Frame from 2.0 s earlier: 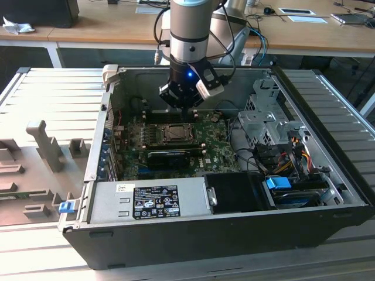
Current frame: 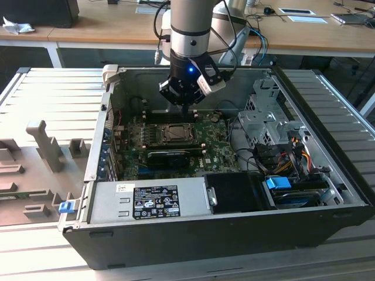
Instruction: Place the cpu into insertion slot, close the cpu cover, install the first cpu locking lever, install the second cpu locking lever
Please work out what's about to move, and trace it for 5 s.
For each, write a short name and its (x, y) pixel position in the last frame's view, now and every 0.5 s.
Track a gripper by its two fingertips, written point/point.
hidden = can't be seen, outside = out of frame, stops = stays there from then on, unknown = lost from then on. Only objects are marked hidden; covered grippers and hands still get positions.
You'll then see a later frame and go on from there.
gripper: (186, 122)/(186, 122) (186, 125)/(186, 125) (187, 125)/(186, 125) (187, 128)/(187, 129) (187, 133)/(187, 133) (186, 135)/(186, 136) (184, 139)/(183, 139) (181, 144)/(181, 144) (174, 147)/(174, 147) (173, 151)/(173, 151) (170, 151)/(170, 151)

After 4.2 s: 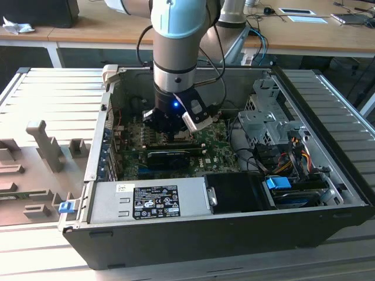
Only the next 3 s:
gripper: (173, 149)/(173, 149) (173, 152)/(172, 152) (168, 151)/(168, 151) (164, 152)/(164, 152) stops

